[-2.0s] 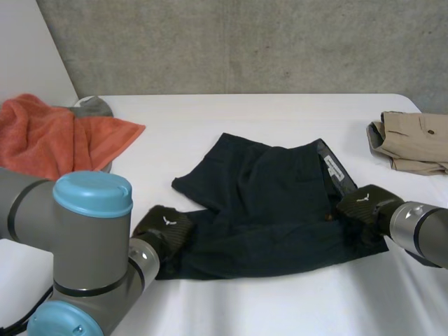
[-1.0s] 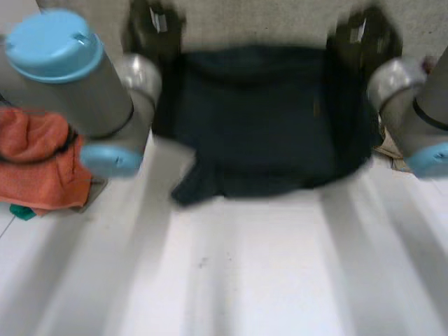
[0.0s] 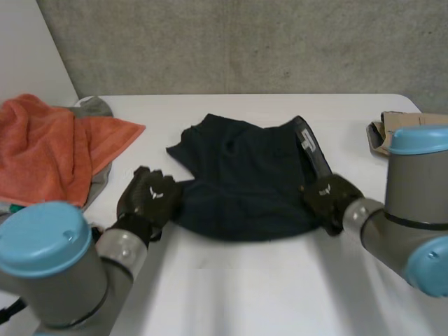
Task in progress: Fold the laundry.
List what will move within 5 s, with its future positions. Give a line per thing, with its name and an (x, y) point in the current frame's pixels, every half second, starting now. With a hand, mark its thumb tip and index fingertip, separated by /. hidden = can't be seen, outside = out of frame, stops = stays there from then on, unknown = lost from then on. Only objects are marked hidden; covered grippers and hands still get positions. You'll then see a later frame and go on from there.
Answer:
dark navy shorts: (248, 181) (262, 206) (258, 210) (254, 214) (252, 216) (252, 216) (252, 216) (260, 205) (262, 203) (262, 202) (264, 205)
left robot hand: (171, 216)/(180, 200) (164, 237)/(174, 218) (160, 243)/(171, 221) (156, 250)/(168, 224) (155, 250)/(167, 222) (158, 240)/(169, 214) (161, 231)/(171, 207) (154, 253)/(174, 207) (150, 283)/(173, 235) (157, 274)/(175, 237) (164, 262)/(178, 234)
right robot hand: (318, 218)/(305, 200) (363, 201)/(337, 143) (354, 176)/(332, 130) (344, 151)/(326, 117) (334, 139)/(318, 114) (322, 145)/(307, 123) (310, 150)/(296, 133) (336, 141)/(315, 105) (363, 195)/(332, 150) (361, 225)/(336, 188) (356, 246)/(338, 219)

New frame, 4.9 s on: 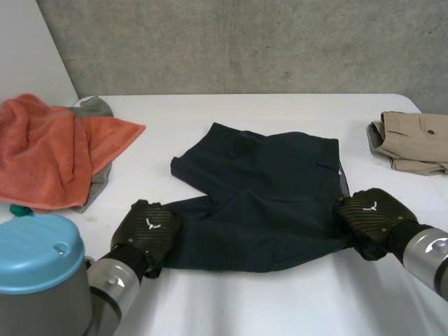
dark navy shorts: (262, 202) (274, 220) (274, 232) (278, 234) (286, 214) (285, 216) (287, 204) (294, 175) (293, 178) (293, 181) (293, 184)
left robot hand: (165, 260)/(178, 232) (162, 270)/(178, 239) (154, 288)/(175, 252) (163, 275)/(185, 235) (206, 228)/(227, 185) (202, 275)/(222, 233) (212, 227)/(226, 201) (240, 139)/(249, 123) (227, 158)/(240, 123) (214, 177)/(231, 123) (204, 194)/(224, 125)
right robot hand: (354, 242)/(337, 213) (364, 266)/(344, 239) (378, 278)/(355, 252) (386, 268)/(364, 243) (374, 211)/(358, 190) (364, 214)/(349, 193) (360, 195)/(345, 174) (356, 153)/(344, 130) (377, 165)/(362, 139) (398, 178)/(381, 147) (407, 198)/(388, 163)

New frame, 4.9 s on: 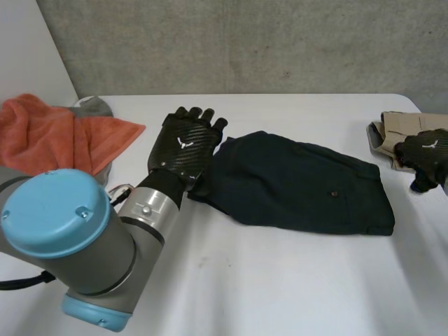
dark navy shorts: (293, 184) (293, 184) (295, 183) (302, 192) (274, 184) (270, 190) (270, 194) (270, 196) (268, 198) (263, 197) (262, 195)
left robot hand: (204, 192)/(224, 123) (205, 202)/(223, 132) (202, 202)/(219, 132) (197, 194)/(213, 123) (200, 157)/(215, 87) (230, 173)/(245, 124) (244, 200)/(259, 167) (240, 204)/(253, 177) (241, 202)/(261, 161) (249, 189)/(288, 104) (250, 207)/(284, 125)
right robot hand: (415, 188)/(396, 154) (374, 240)/(355, 198) (375, 223)/(362, 198) (351, 165)/(341, 145) (282, 170)/(267, 120) (307, 178)/(288, 117) (304, 198)/(286, 147) (298, 205)/(282, 160) (296, 219)/(276, 171) (297, 243)/(266, 177) (292, 228)/(275, 192)

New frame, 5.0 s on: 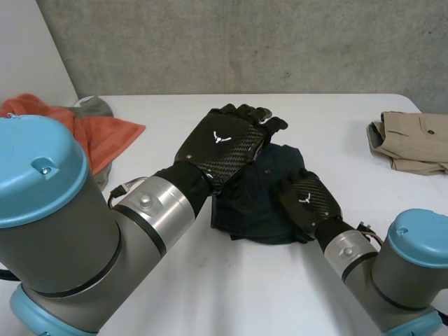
dark navy shorts: (262, 195) (318, 166) (373, 137) (418, 114) (419, 116) stops
orange towel: (57, 153) (57, 153) (57, 153) (57, 153) (57, 153) (57, 153) (102, 155) (158, 158) (244, 218) (244, 218) (251, 212)
left robot hand: (250, 207)/(284, 125) (247, 200)/(281, 118) (245, 194)/(279, 110) (235, 181)/(266, 96) (193, 144)/(214, 56) (152, 107)/(162, 16) (168, 104)/(178, 35) (200, 110)/(210, 69) (271, 181)/(293, 107) (169, 238)/(192, 169) (165, 271)/(188, 214)
right robot hand: (292, 228)/(275, 192) outside outside outside outside (326, 139)/(293, 70) (336, 159)/(309, 91) (349, 184)/(329, 118) (361, 193)/(344, 126) (289, 216)/(262, 173) (290, 205)/(266, 179)

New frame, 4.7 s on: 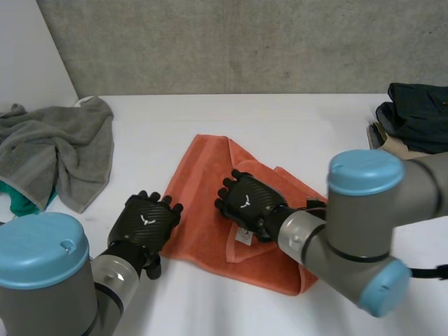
orange towel: (244, 218) (255, 208) (267, 198) (283, 186) (275, 131) (257, 133) (259, 166) (258, 174) (245, 160) (245, 92) (249, 14)
left robot hand: (155, 274)/(179, 209) (171, 269)/(194, 217) (188, 264)/(208, 226) (163, 203)/(177, 177) (142, 98)/(149, 78) (142, 130)/(149, 111) (152, 173)/(163, 151) (151, 185)/(163, 162) (120, 161)/(131, 139) outside (98, 18)/(105, 2)
right robot hand: (246, 232)/(218, 206) (319, 187)/(299, 162) (391, 142)/(380, 117) (423, 161)/(405, 138) (417, 89)/(405, 64) (382, 131)/(373, 109) (393, 174)/(369, 132) (349, 187)/(333, 162) (386, 148)/(370, 127) outside (408, 15)/(403, 1)

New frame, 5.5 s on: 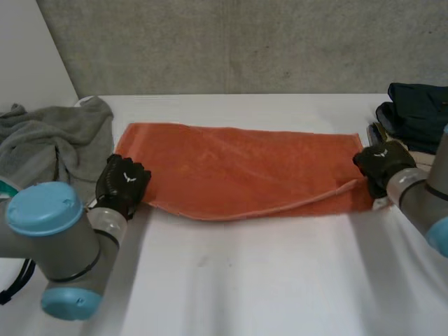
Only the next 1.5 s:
left robot hand: (137, 204)/(146, 186) (106, 232)/(126, 186) (133, 218)/(143, 192) (104, 188)/(112, 168)
right robot hand: (372, 188)/(357, 165) (394, 197)/(382, 176) (391, 203)/(378, 183) (402, 202)/(386, 181)

